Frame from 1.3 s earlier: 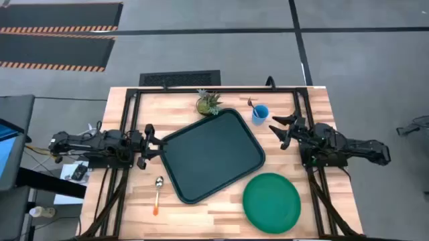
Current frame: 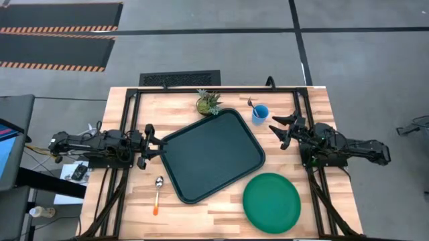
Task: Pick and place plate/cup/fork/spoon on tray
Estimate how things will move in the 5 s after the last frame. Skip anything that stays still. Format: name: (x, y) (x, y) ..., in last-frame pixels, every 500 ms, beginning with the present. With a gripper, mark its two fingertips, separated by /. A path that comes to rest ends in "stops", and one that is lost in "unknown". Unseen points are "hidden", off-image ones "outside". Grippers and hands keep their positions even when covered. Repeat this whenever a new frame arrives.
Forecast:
robot's left gripper: (168, 145)/(166, 151) (167, 143)/(166, 150) (162, 125)/(162, 130) (157, 116)/(158, 120) (152, 110)/(155, 116) stops
robot's right gripper: (268, 126)/(272, 117) (272, 122)/(274, 114) (275, 118)/(277, 111) (282, 107)/(284, 102) (261, 100)/(269, 93) (252, 98)/(256, 87) (252, 102)/(252, 90) (252, 103)/(249, 93) (251, 102)/(249, 95) stops

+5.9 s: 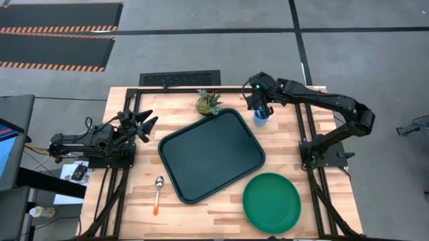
orange-handled fork: (257, 112) (256, 104) (253, 100) (246, 109) (237, 138) (237, 151) (238, 154) (234, 152) (232, 150) stops
blue cup: (261, 116) (257, 111) stops
robot's right gripper: (251, 96)/(251, 96) (251, 90)/(251, 90) (253, 83)/(253, 83) (249, 94)/(249, 94) (233, 123)/(233, 123) (228, 134)/(228, 134) (223, 132)/(223, 132) (222, 130)/(222, 130) (221, 131)/(221, 131) stops

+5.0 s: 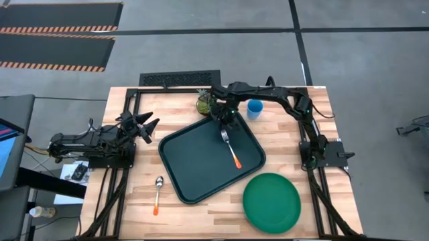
orange-handled spoon: (158, 195) (158, 195) (158, 195) (158, 195) (158, 195) (156, 195) (153, 194) (158, 186) (158, 170) (161, 167) (165, 167)
dark green tray: (212, 156) (212, 156) (212, 156) (212, 156) (212, 156) (212, 156) (212, 156) (218, 153) stops
robot's left gripper: (153, 113)/(159, 119) (166, 135)/(168, 142) (159, 156)/(165, 163) (155, 174)/(163, 179) (152, 183)/(161, 187) (154, 189)/(164, 193) (156, 188)/(157, 189) (164, 183)/(164, 183) (162, 166)/(162, 166) (165, 158)/(165, 158) (158, 169)/(158, 169)
robot's right gripper: (220, 131)/(219, 128) (216, 134)/(214, 131) (224, 144)/(223, 141) (224, 150)/(222, 147) (220, 152)/(218, 149) (216, 152)/(214, 149) (215, 158)/(213, 155) (218, 155)/(216, 153) (228, 166)/(225, 163) (221, 166)/(218, 163) (196, 147)/(194, 143)

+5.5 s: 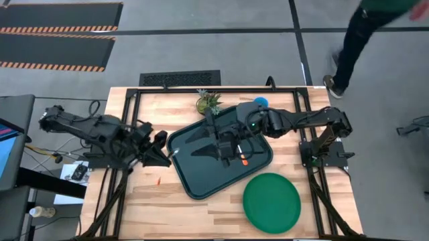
orange-handled spoon: (168, 167) (178, 167) (182, 168) (195, 159) (215, 148) (249, 141) (250, 144) (247, 142) stops
robot's left gripper: (170, 164)/(170, 164) (182, 164)/(182, 164) (185, 165)/(185, 165) (187, 162)/(187, 162) (188, 154)/(186, 163) (185, 150)/(185, 159) (183, 147)/(184, 157) stops
robot's right gripper: (192, 155)/(187, 140) (195, 157)/(188, 143) (194, 157)/(190, 149) (193, 153)/(193, 153) (220, 127)/(220, 127) (244, 126)/(244, 126) (244, 131)/(244, 130) (240, 128)/(240, 128) stops

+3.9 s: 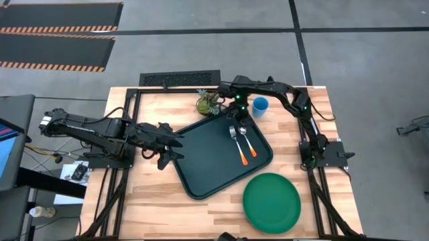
blue cup: (260, 107) (260, 107) (260, 107) (260, 107) (260, 107) (260, 107) (260, 101) (235, 90) (195, 120) (197, 131) (200, 135)
robot's left gripper: (182, 146)/(184, 156) (182, 146)/(184, 155) (182, 146)/(184, 155) (182, 145)/(184, 154) (182, 144)/(184, 154) (183, 142)/(185, 152) (181, 143)/(184, 152) (174, 141)/(176, 149) (163, 136)/(167, 144) stops
robot's right gripper: (242, 128)/(241, 127) (241, 128)/(240, 127) (240, 129)/(239, 127) (241, 113)/(241, 109) (254, 96)/(258, 90) (260, 103)/(263, 98) (261, 96)/(261, 96) (237, 81)/(237, 81) (200, 108)/(200, 108) (198, 129)/(198, 129) (201, 129)/(201, 129)

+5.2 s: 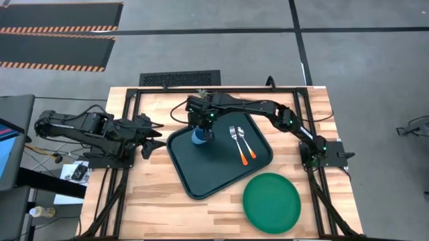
blue cup: (200, 135) (200, 134) (198, 133) (196, 133) (196, 133) (195, 132) (192, 131) stops
robot's right gripper: (200, 129)/(200, 128) (200, 128)/(200, 127) (198, 128)/(197, 125) (192, 125)/(191, 120) (204, 124)/(204, 119) (204, 144)/(205, 139) (200, 136)/(200, 132) (216, 136)/(217, 132) (265, 158)/(267, 153) (276, 172)/(283, 166) (279, 174)/(284, 168)

